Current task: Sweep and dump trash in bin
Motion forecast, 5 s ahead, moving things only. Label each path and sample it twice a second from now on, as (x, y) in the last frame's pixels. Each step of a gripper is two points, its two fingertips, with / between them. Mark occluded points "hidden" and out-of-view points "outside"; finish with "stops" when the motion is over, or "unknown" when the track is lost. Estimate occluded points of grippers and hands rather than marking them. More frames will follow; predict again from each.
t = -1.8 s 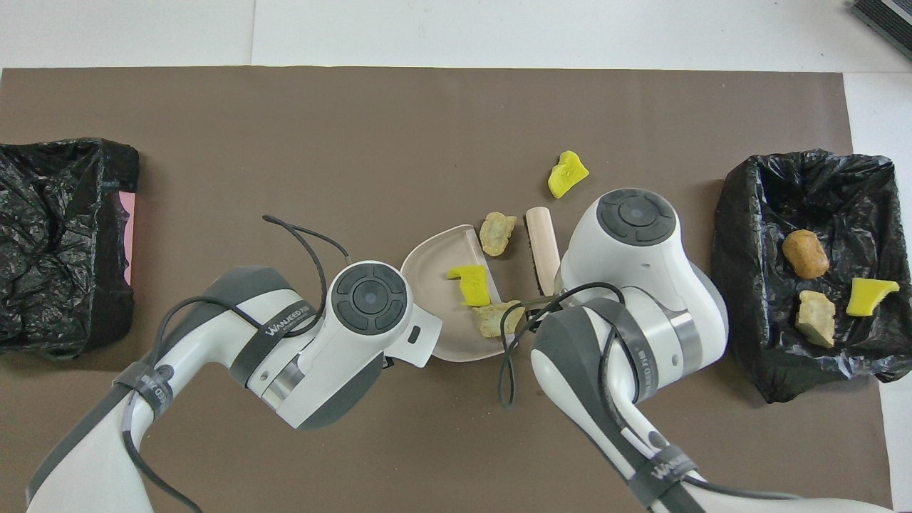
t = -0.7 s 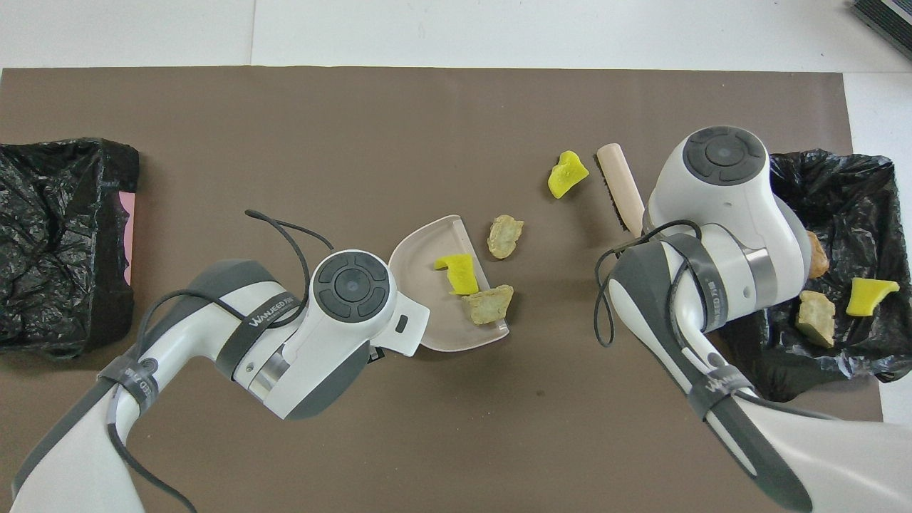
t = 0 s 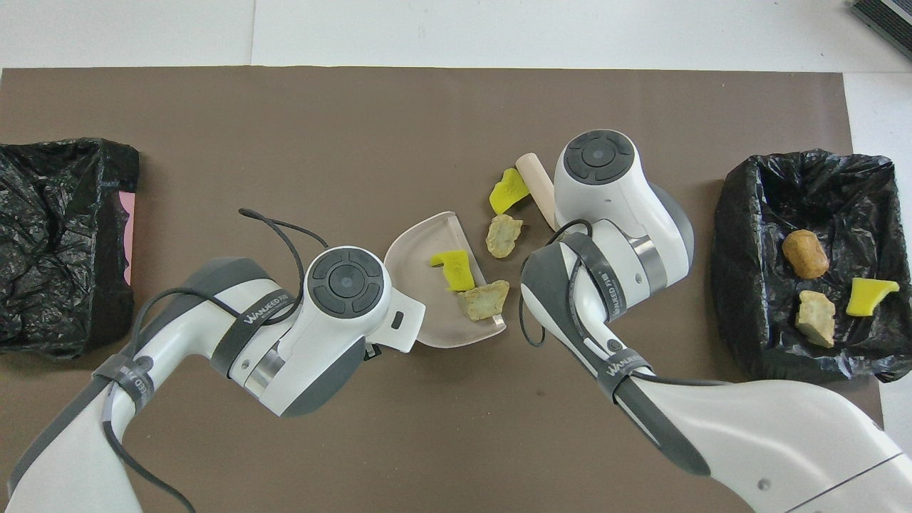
beige dustpan: (422, 288) (416, 283) (404, 278) (400, 276) (398, 277) (382, 286) (380, 288) (292, 259) (151, 220) (53, 218) (7, 249)
beige hand brush: (566, 231) (492, 298) (493, 299) (524, 285) (532, 290) (472, 345) (467, 343) (476, 362) (446, 397) (442, 411) (437, 419)
yellow sponge piece: (509, 190) (422, 247) (403, 250) (398, 248) (397, 248) (396, 258) (396, 254) (310, 219) (142, 183) (37, 179) hidden
yellow sponge piece: (453, 269) (421, 285) (411, 286) (403, 286) (400, 287) (397, 296) (390, 296) (295, 265) (135, 239) (29, 241) hidden
bread piece with striped crust: (504, 235) (444, 275) (444, 266) (444, 260) (443, 260) (437, 275) (430, 276) (344, 247) (187, 209) (83, 210) (16, 255)
pale bread chunk: (486, 299) (459, 311) (467, 304) (475, 300) (474, 300) (434, 321) (420, 328) (327, 301) (178, 271) (74, 274) (4, 304)
robot's left gripper: (359, 326)/(352, 310) (358, 322)/(350, 307) (345, 313)/(339, 297) (335, 308)/(330, 291) (333, 309)/(329, 292) (329, 316)/(326, 299) (317, 311)/(315, 293) (220, 278)/(219, 259) (30, 262)/(23, 241) outside outside
robot's right gripper: (552, 281)/(540, 288) (501, 337)/(489, 343) (522, 323)/(509, 328) (551, 313)/(537, 318) (557, 342)/(542, 346) (477, 381)/(462, 383) (494, 377)/(479, 378) (507, 397)/(491, 399) (457, 439)/(441, 441) (454, 450)/(439, 452) (456, 446)/(424, 449)

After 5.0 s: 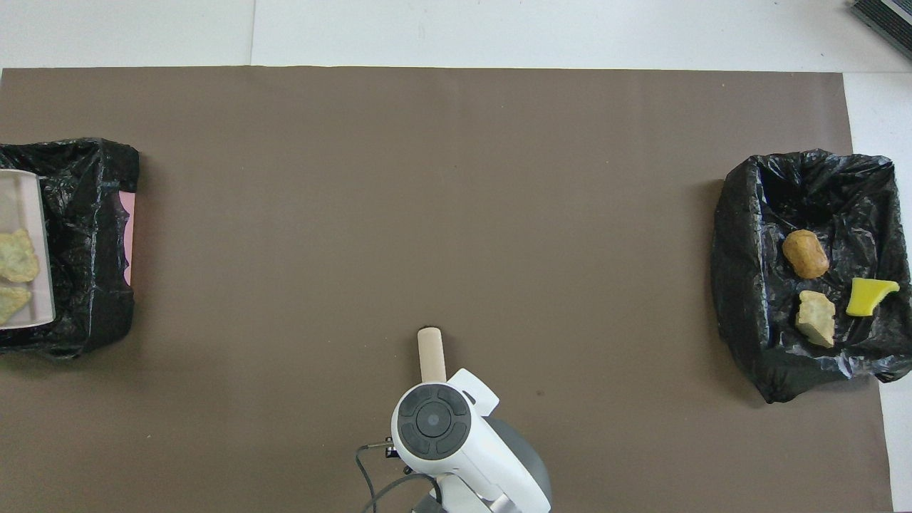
beige dustpan: (7, 249) hidden hidden hidden hidden (6, 277) (85, 247) (164, 217) (295, 217) (374, 217) (399, 207)
yellow sponge piece: hidden hidden (27, 255) (19, 271) (17, 283) (17, 284) (17, 284) (17, 284) hidden (17, 284) (17, 284)
bread piece with striped crust: (14, 255) (60, 265) (74, 268) (74, 268) (74, 268) (74, 268) hidden hidden hidden (74, 268) (74, 268)
pale bread chunk: (4, 304) hidden hidden hidden (115, 312) (165, 309) stops
robot's left gripper: outside outside outside outside outside outside outside (116, 282)/(99, 267) (273, 274)/(253, 268) (380, 261)/(362, 260) (414, 243)/(396, 244)
robot's right gripper: (455, 447)/(426, 450) (488, 410)/(428, 410) (552, 353)/(486, 355) (649, 296)/(583, 306) (763, 253)/(696, 267) (839, 258)/(767, 268) (881, 256)/(807, 268) (883, 255)/(809, 267) (888, 255)/(814, 267) outside/(833, 267) outside/(833, 267)

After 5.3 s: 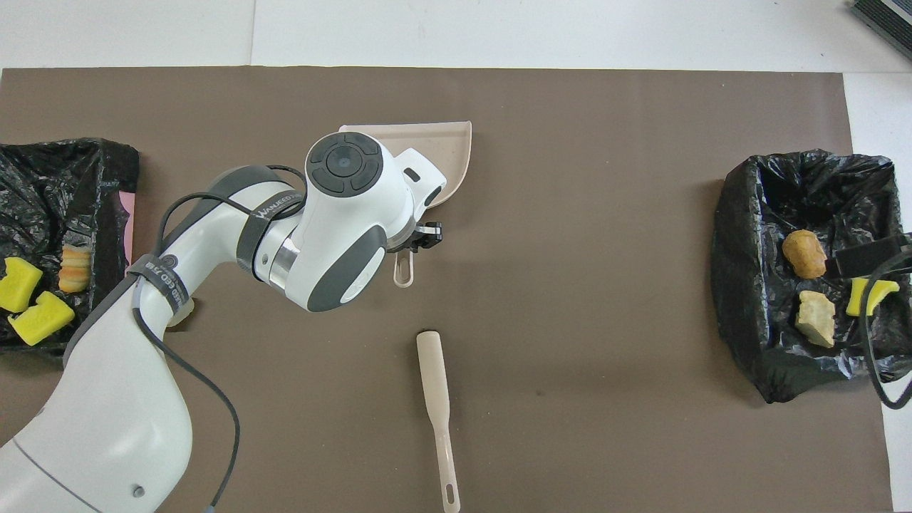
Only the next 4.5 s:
robot's left gripper: (417, 240)/(399, 240) (425, 237)/(392, 239) (399, 240)/(344, 240) (294, 255)/(235, 249) (212, 269)/(151, 257) (183, 269)/(120, 257) (128, 247)/(55, 235) (68, 252)/outside (71, 263)/outside (79, 268)/outside

